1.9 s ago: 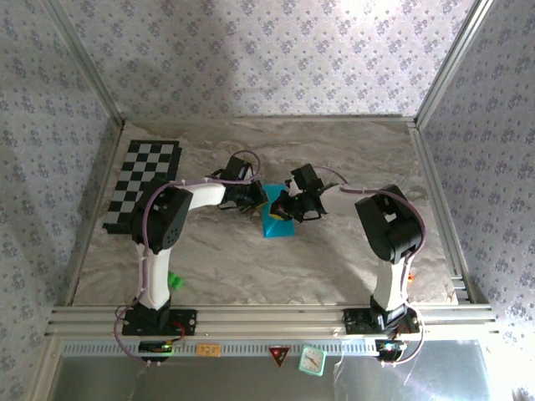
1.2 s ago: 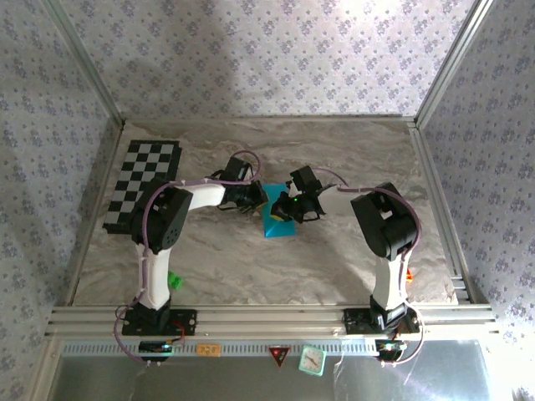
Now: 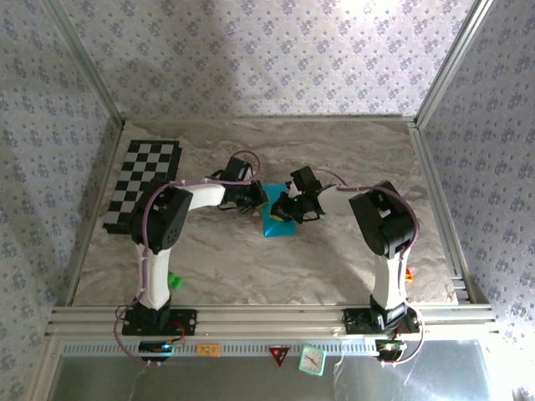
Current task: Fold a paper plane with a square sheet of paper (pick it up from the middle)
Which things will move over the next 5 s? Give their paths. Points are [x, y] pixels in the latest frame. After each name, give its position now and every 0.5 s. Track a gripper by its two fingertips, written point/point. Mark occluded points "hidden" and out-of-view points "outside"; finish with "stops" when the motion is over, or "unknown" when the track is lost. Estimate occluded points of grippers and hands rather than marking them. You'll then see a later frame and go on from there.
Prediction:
robot's left gripper: [266, 202]/[266, 202] [265, 202]/[266, 202] [255, 197]/[257, 196] [259, 204]/[260, 203] [265, 210]/[266, 209] [265, 212]/[265, 212] [264, 212]/[265, 212] [266, 210]/[267, 210] [269, 207]/[270, 206] [276, 219]/[277, 219] [279, 222]/[279, 222]
robot's right gripper: [272, 215]/[272, 215] [271, 215]/[272, 216] [267, 212]/[273, 216] [271, 215]/[274, 216] [273, 216]/[273, 216] [273, 216]/[273, 216] [274, 213]/[275, 213] [279, 212]/[280, 212] stops

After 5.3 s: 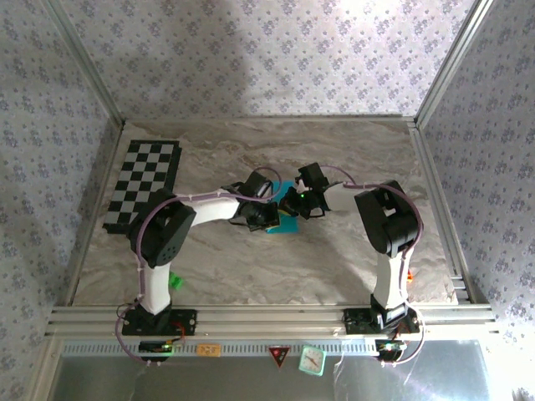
robot's left gripper: [276, 225]/[277, 224] [275, 224]/[275, 224] [272, 226]/[273, 226] [274, 223]/[275, 222] [275, 221]/[275, 221] [277, 221]/[277, 221] [275, 224]/[276, 224] [270, 227]/[270, 227] [265, 226]/[266, 225] stops

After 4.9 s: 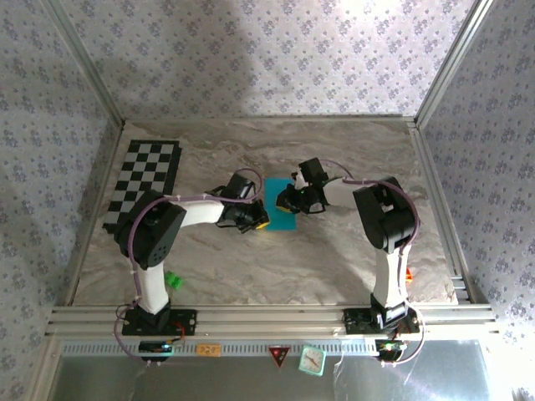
robot's right gripper: [278, 205]/[281, 207] [277, 213]/[279, 214] [279, 208]/[283, 209] [275, 216]/[275, 216] [276, 215]/[276, 215] [275, 215]/[276, 215] [276, 214]/[276, 215] [277, 206]/[277, 206] [273, 209]/[273, 209] [274, 211]/[274, 211] [290, 190]/[291, 190]

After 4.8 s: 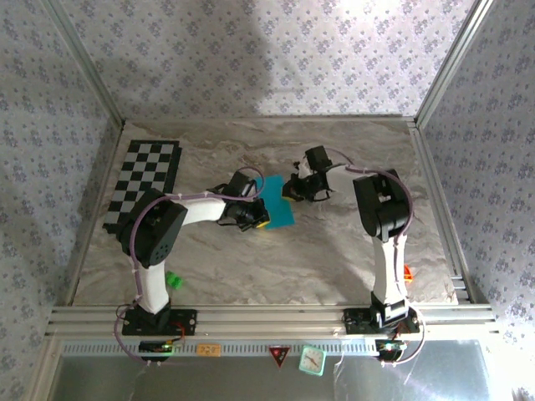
blue folded paper: [274, 201] [273, 204] [274, 204] [274, 204] [273, 204] [274, 202] [275, 193] [271, 175] [263, 175] stops
robot's left gripper: [266, 223]/[267, 223] [266, 218]/[267, 217] [264, 208]/[266, 207] [259, 211]/[262, 209] [259, 211]/[262, 209] [259, 210]/[262, 209] [238, 200]/[251, 188] [247, 195]/[262, 181] [256, 186]/[266, 176] [257, 180]/[262, 174] [257, 179]/[260, 177]
robot's right gripper: [283, 196]/[283, 196] [293, 184]/[297, 186] [286, 200]/[293, 204] [280, 204]/[286, 208] [278, 204]/[282, 207] [274, 206]/[276, 207] [280, 192]/[281, 192] [274, 173]/[274, 173] [269, 173]/[269, 173] [271, 174]/[271, 174] [272, 175]/[273, 176]

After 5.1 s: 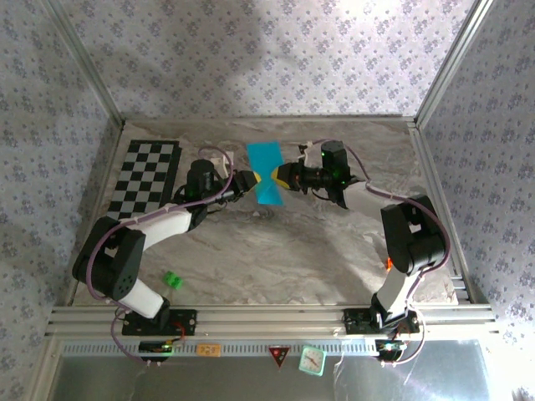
blue folded paper: [265, 174] [257, 179] [228, 185] [240, 194] [251, 203] [252, 205] [255, 205] [261, 207] [265, 209] stops
robot's left gripper: [258, 179]/[260, 177] [250, 184]/[251, 183] [226, 178]/[228, 178] [253, 201]/[257, 203] [250, 200]/[267, 200] [205, 210]/[230, 199] [207, 210]/[231, 197] [225, 219]/[246, 206] [239, 222]/[256, 210] [242, 225]/[254, 216] [247, 228]/[255, 223]
robot's right gripper: [272, 175]/[274, 177] [295, 171]/[303, 179] [310, 177]/[322, 185] [331, 186]/[344, 195] [312, 192]/[320, 197] [258, 207]/[262, 208] [260, 213]/[264, 214] [271, 216]/[275, 216] [274, 207]/[278, 208] [277, 211]/[281, 213] [277, 211]/[281, 213]

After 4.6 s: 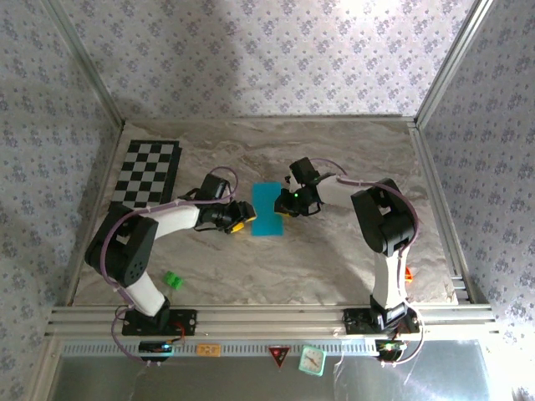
robot's left gripper: [243, 225]/[254, 217] [248, 229]/[255, 224] [254, 226]/[260, 221] [253, 216]/[258, 211] [255, 209]/[258, 207] [257, 207]/[257, 207] [253, 207]/[253, 207] stops
robot's right gripper: [277, 211]/[281, 213] [278, 211]/[281, 213] [278, 211]/[281, 213] [278, 211]/[281, 213] [277, 211]/[281, 212] [276, 209]/[281, 210] [267, 194]/[289, 187] [255, 224]/[269, 205] [260, 224]/[266, 212] [263, 226]/[269, 214] [261, 224]/[265, 217]

